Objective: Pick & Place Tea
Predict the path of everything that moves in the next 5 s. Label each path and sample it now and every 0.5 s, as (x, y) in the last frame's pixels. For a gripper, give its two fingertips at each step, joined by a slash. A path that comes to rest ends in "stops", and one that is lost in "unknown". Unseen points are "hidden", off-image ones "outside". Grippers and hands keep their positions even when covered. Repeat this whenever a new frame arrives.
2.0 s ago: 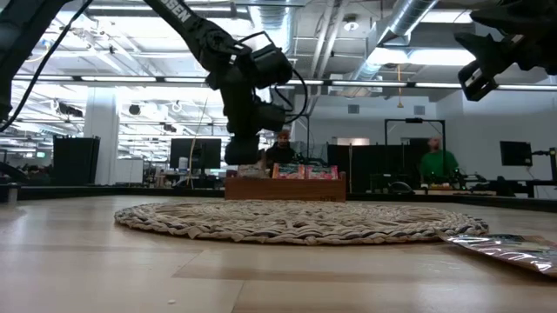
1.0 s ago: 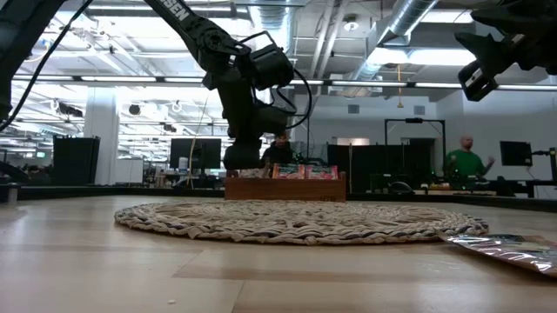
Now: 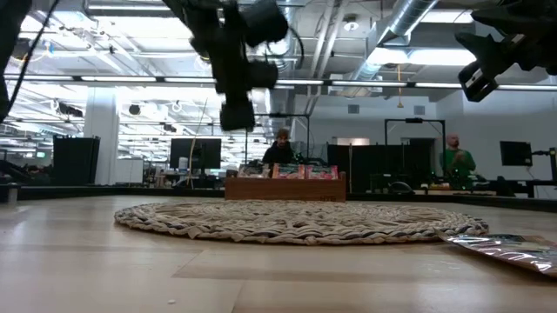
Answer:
robot's left gripper: (243, 109)/(244, 119) (222, 74)/(229, 71) (191, 109)/(198, 106) (150, 87)/(151, 85) (120, 61)/(121, 60) (108, 62)/(108, 60) (107, 61)/(107, 59) (116, 4)/(114, 1) outside (109, 2)/outside (109, 7)/(107, 4)
robot's right gripper: (471, 19)/(456, 36) (471, 23)/(456, 40) (471, 24)/(456, 41) (471, 27)/(456, 44) (471, 31)/(457, 47) (471, 31)/(457, 47) (471, 31)/(456, 47) outside/(458, 5) (502, 32)/(486, 52) (504, 85)/(493, 109) outside/(555, 173)

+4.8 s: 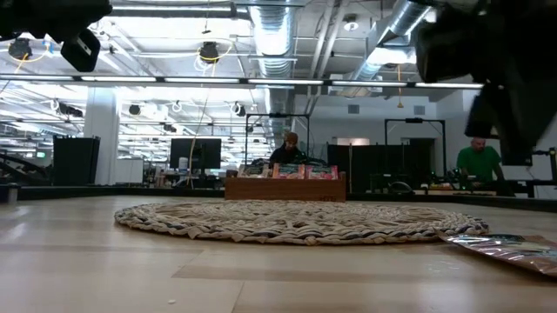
beige tea packet: (515, 251) (515, 251) (515, 251) (512, 251) (510, 251) (523, 246) (548, 246) (554, 246) stops
robot's left gripper: (109, 5)/(107, 2) (109, 10)/(107, 7) (108, 14)/(106, 11) (104, 12)/(102, 9) (104, 12)/(102, 10) (99, 11)/(97, 8) stops
robot's right gripper: (529, 133)/(517, 152) (552, 158)/(533, 170) (508, 218)/(494, 219) (530, 228)/(513, 226) (507, 233)/(493, 231) (540, 239)/(525, 235) outside outside (548, 182)/(525, 185) outside/(548, 210) outside/(554, 211)

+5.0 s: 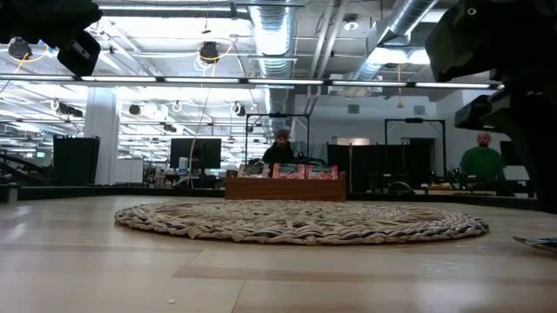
beige tea packet: (554, 246) (553, 247) (551, 246) (544, 242) (547, 237) (554, 227) (553, 210) (551, 217) (548, 223) stops
robot's right gripper: outside/(554, 211) outside/(554, 237) outside outside outside outside outside (554, 130)/(554, 130) (464, 97)/(464, 97) (479, 99)/(477, 100) (526, 146)/(503, 143)

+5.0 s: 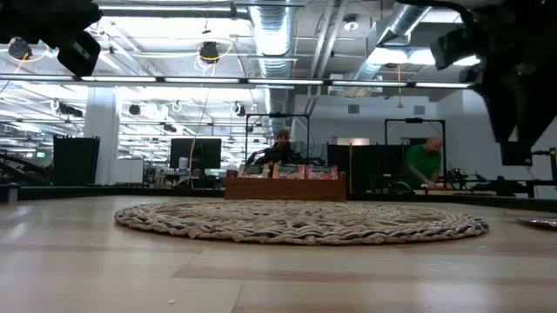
beige tea packet: (548, 223) (548, 223) (548, 223) (545, 222) (534, 209) (489, 161) (364, 98) (310, 115) (267, 117) (259, 121) (257, 100)
robot's left gripper: (99, 11)/(96, 8) (99, 10)/(96, 7) (99, 11)/(97, 8) (100, 11)/(97, 8) (100, 11)/(97, 8) (100, 11)/(97, 8) (100, 11)/(97, 8) (100, 13)/(97, 10) (101, 17)/(99, 14) (107, 22)/(105, 20) outside
robot's right gripper: (526, 146)/(503, 143) (544, 180)/(523, 177) (554, 206)/(532, 204) outside/(545, 226) outside (492, 158)/(492, 158) (370, 97)/(370, 97) (315, 112)/(315, 112) (269, 109)/(269, 109) (264, 120)/(264, 120) (265, 95)/(265, 95)

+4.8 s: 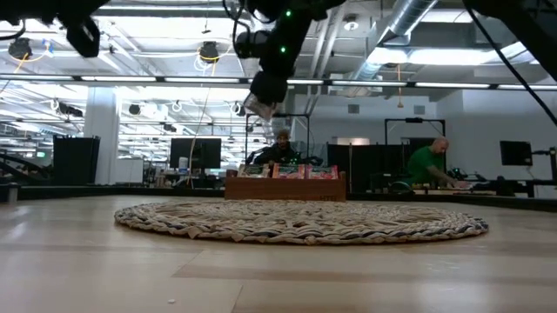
beige tea packet: (259, 106) (254, 90) (253, 77) (254, 72) (251, 72) (251, 72) (249, 71) (245, 71) (242, 72) (241, 80) (251, 119)
robot's left gripper: outside outside (187, 30)/(187, 28) (192, 52)/(193, 49) (209, 53)/(212, 35) (231, 58)/(238, 45) (232, 68)/(239, 55) (235, 74)/(242, 61) (239, 66)/(239, 66) (238, 69)/(238, 69) (257, 118)/(257, 118)
robot's right gripper: (264, 101)/(264, 101) (256, 89)/(256, 89) (257, 67)/(257, 67) (261, 70)/(261, 70) (252, 65)/(252, 65) (257, 69)/(257, 69) (255, 66)/(255, 66) (251, 62)/(251, 62) (251, 63)/(251, 63) (266, 71)/(266, 64) (331, 75)/(331, 63)

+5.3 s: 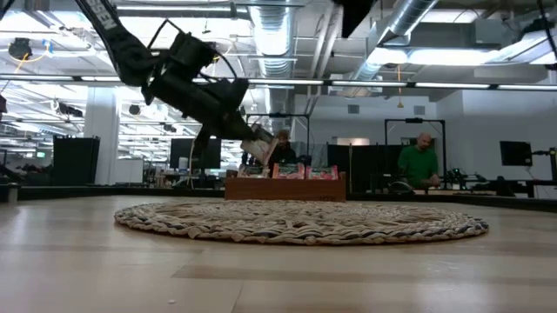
beige tea packet: (259, 145) (250, 139) (250, 141) (258, 155) (252, 164) (252, 167) (252, 170) stops
robot's left gripper: (258, 138)/(258, 138) (245, 138)/(245, 138) (248, 138)/(248, 138) (252, 148)/(252, 148) (248, 159)/(248, 159) (248, 160)/(248, 160) (247, 162)/(250, 157) (254, 155)/(256, 148) (263, 164)/(267, 159) (262, 164)/(265, 158) (254, 159)/(258, 154)
robot's right gripper: (344, 41)/(348, 35) (355, 51)/(362, 50) (365, 24)/(369, 32) (381, 32)/(384, 41) stops

